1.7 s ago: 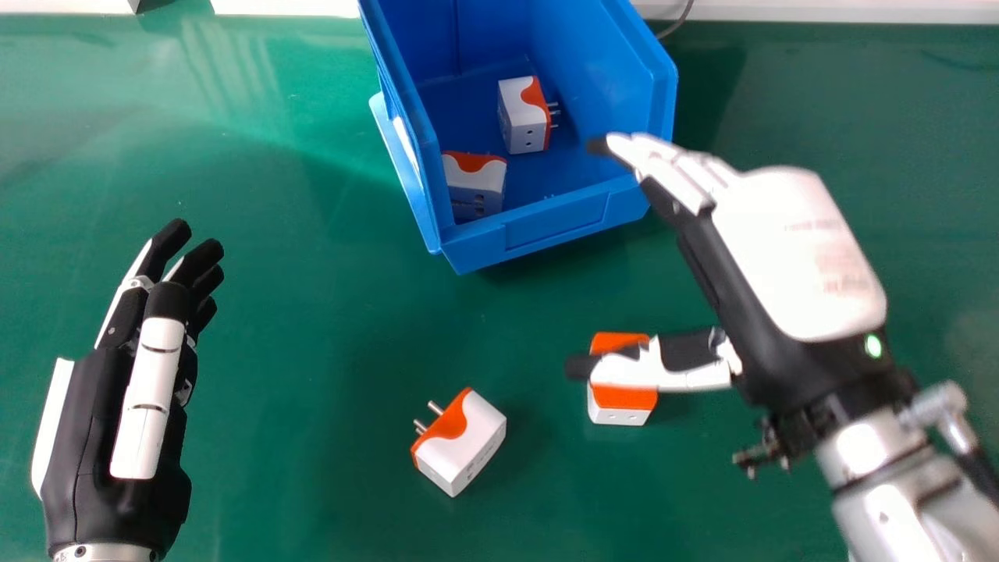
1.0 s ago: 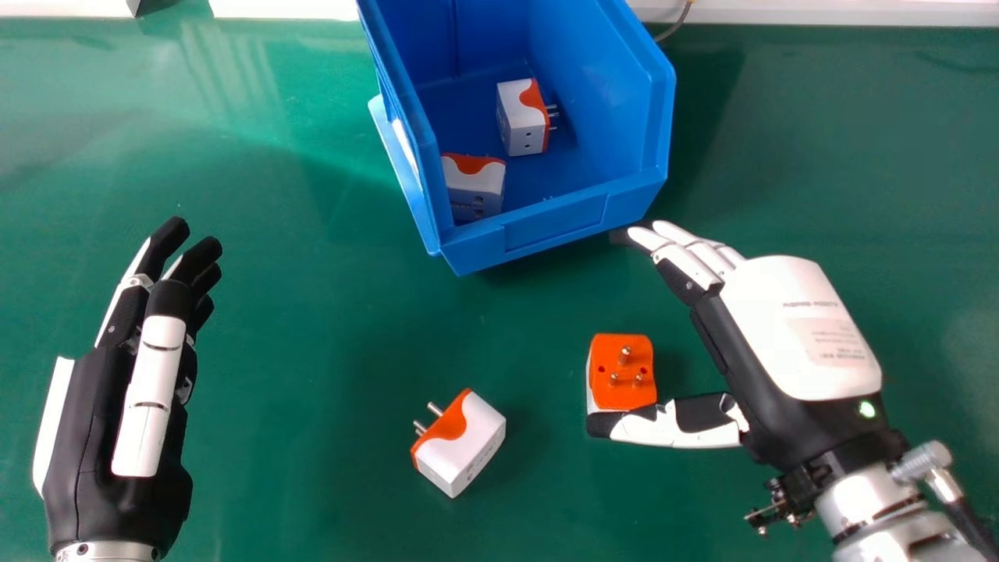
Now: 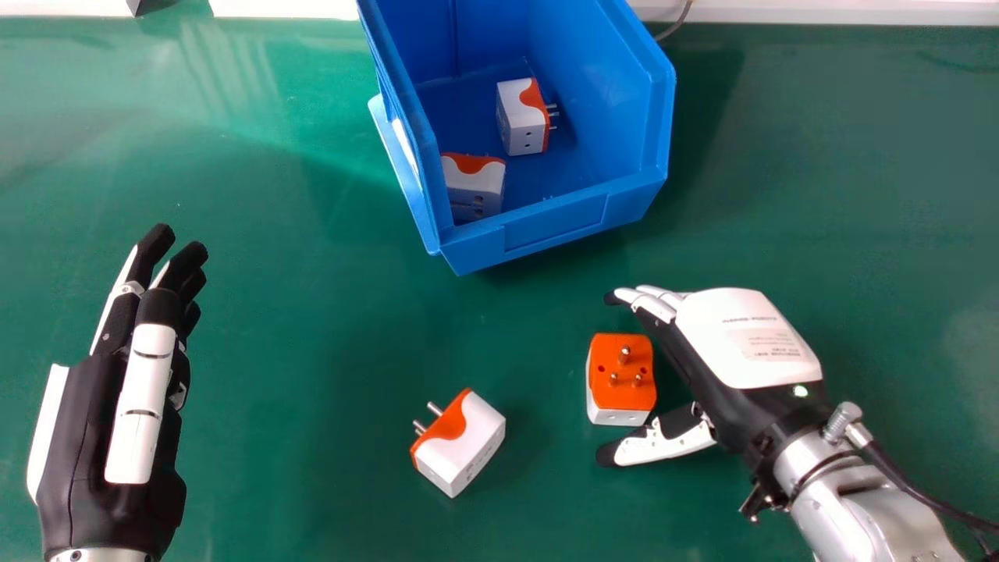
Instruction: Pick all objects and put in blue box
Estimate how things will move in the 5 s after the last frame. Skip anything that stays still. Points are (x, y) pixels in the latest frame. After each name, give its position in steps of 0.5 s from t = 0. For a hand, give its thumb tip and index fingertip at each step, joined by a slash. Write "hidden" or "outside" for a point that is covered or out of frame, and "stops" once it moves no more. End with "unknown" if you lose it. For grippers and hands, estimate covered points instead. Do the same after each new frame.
white and orange plug adapter: (621, 378) (621, 378) (621, 378) (621, 378) (621, 378) (621, 378) (623, 376) (624, 375) (625, 374) (629, 376) (649, 418)
left robot hand: (161, 295)/(164, 231) (158, 295)/(161, 230) (155, 300)/(158, 231) (150, 297)/(155, 229) (153, 289)/(156, 219) (145, 283)/(144, 211) stops
right robot hand: (601, 456)/(610, 298) (598, 439)/(604, 288) (598, 434)/(599, 286) (606, 439)/(601, 300) (610, 440)/(602, 303) (610, 440)/(598, 301) (615, 443)/(595, 312) (619, 438)/(601, 317) (624, 433)/(607, 321) (631, 432)/(613, 328) (645, 479)/(638, 368)

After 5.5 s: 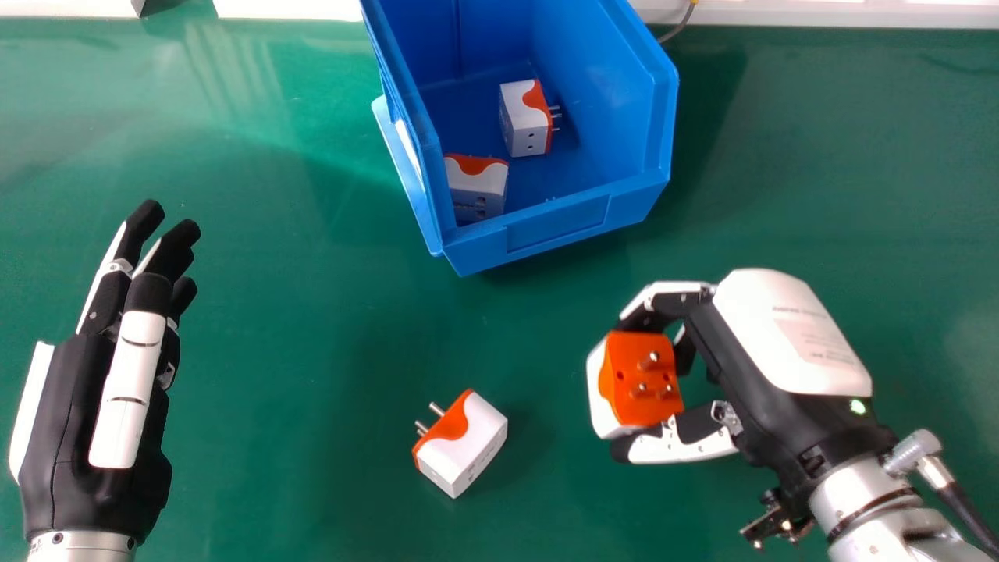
white and orange plug adapter: (634, 384) (595, 299) (556, 214) (517, 131) (516, 118) (525, 124) (533, 130) (538, 139) (556, 139) (559, 143) (559, 147)
left robot hand: (153, 279)/(153, 206) (156, 278)/(159, 207) (159, 277)/(164, 207) (158, 275)/(165, 206) (157, 274)/(164, 206) (155, 274)/(163, 205) (155, 274)/(162, 205) (155, 276)/(160, 207) (160, 283)/(162, 213) (161, 281)/(165, 211) (167, 277)/(175, 209)
right robot hand: (617, 450)/(624, 328) (575, 367)/(586, 239) (534, 284)/(548, 150) (499, 197)/(510, 71) (504, 180)/(509, 63) (519, 182)/(517, 71) (531, 184)/(524, 80) (535, 191)/(531, 89) (522, 192)/(526, 37) (508, 163)/(515, 10) (505, 126)/(514, 0)

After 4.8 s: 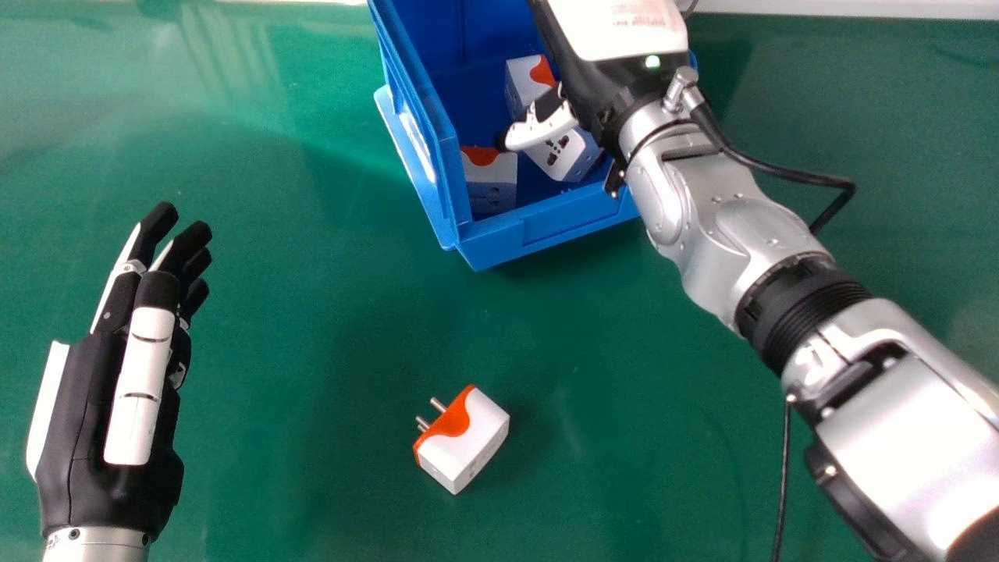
left robot hand: (161, 278)/(167, 209) (176, 275)/(187, 209) (181, 274)/(193, 210) (185, 274)/(198, 210) (189, 273)/(203, 211) (190, 268)/(204, 206) (192, 263)/(204, 202) (190, 262)/(203, 200) (184, 262)/(198, 197) (181, 269)/(192, 202) (180, 271)/(188, 203)
right robot hand: (501, 140)/(507, 0) (510, 105)/(523, 0) (513, 249)/(505, 107) (516, 394)/(488, 214) (518, 539)/(470, 322) (493, 531)/(440, 339) (469, 523)/(410, 357) (471, 491)/(417, 346) (480, 498)/(422, 354) (491, 519)/(426, 372) (486, 529)/(427, 372)

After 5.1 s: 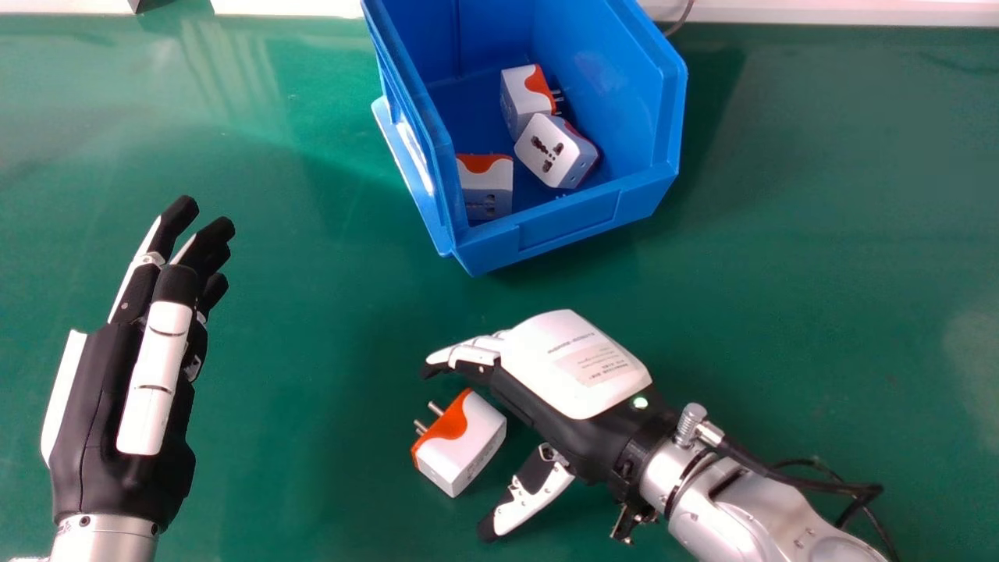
white and orange plug adapter: (459, 442) (459, 442) (459, 442) (459, 442) (462, 435) (465, 426) (471, 418) (484, 415) (495, 412) (507, 401) (539, 341)
left robot hand: (180, 272)/(187, 203) (178, 268)/(190, 199) (175, 261)/(185, 192) (177, 264)/(185, 195) (174, 261)/(185, 192) (169, 256)/(184, 187) (165, 251)/(182, 182) (165, 249)/(181, 179) (165, 248)/(180, 178) (168, 255)/(180, 186) (171, 257)/(181, 188)
right robot hand: (484, 531)/(428, 372) (471, 520)/(419, 356) (461, 508)/(412, 349) (458, 506)/(409, 352) (462, 495)/(416, 364) (468, 481)/(424, 379) (475, 469)/(434, 389) (485, 465)/(451, 382) (493, 463)/(463, 376) (500, 458)/(470, 362) (522, 402)/(501, 296)

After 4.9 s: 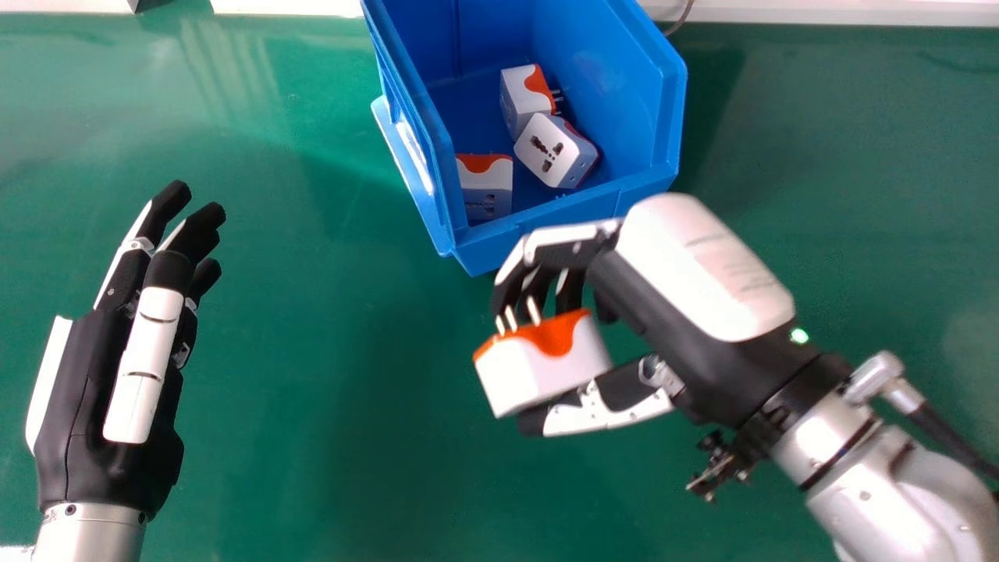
white and orange plug adapter: (542, 361) (530, 260) (519, 160) (510, 88) (517, 123) (510, 172) (495, 189) stops
white and orange plug adapter: (482, 187) (483, 185) (483, 183) (484, 181) (484, 181) (488, 164) (483, 141) (478, 133) stops
right robot hand: (524, 423)/(503, 317) (511, 319)/(496, 213) (497, 216)/(490, 109) (486, 140)/(486, 37) (494, 170)/(498, 77) (505, 194)/(501, 91) (507, 211)/(505, 36) (504, 217)/(511, 0) (500, 221)/(504, 0) (512, 243)/(535, 0) (585, 315)/(692, 34)

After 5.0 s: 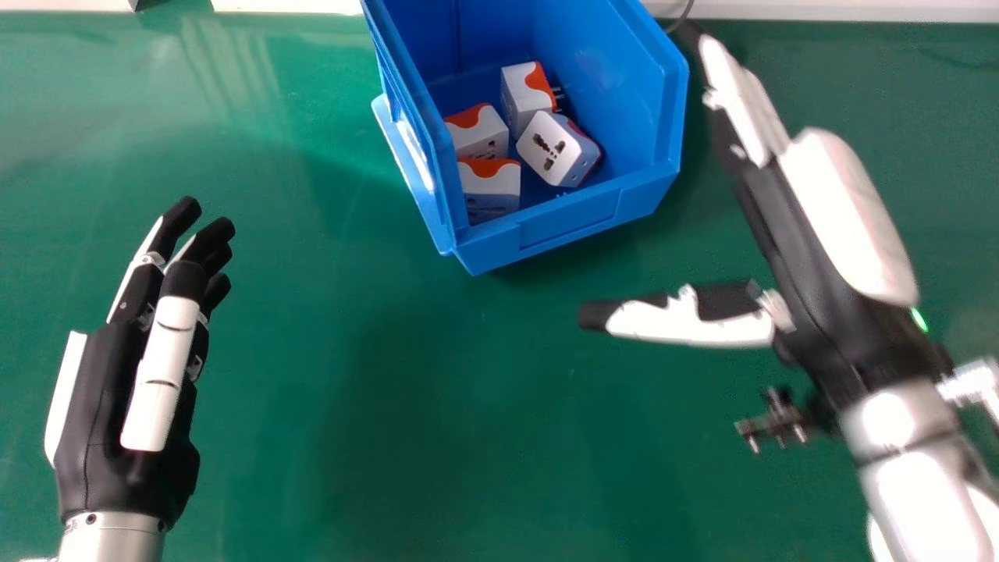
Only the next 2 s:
left robot hand: (186, 267)/(190, 205) (211, 281)/(217, 220) (220, 267)/(220, 200) (225, 292)/(220, 226) (245, 284)/(234, 223)
right robot hand: (585, 315)/(692, 34) (729, 276)/(788, 176) (802, 244)/(785, 190) (844, 236)/(823, 172) (868, 197)/(848, 125)

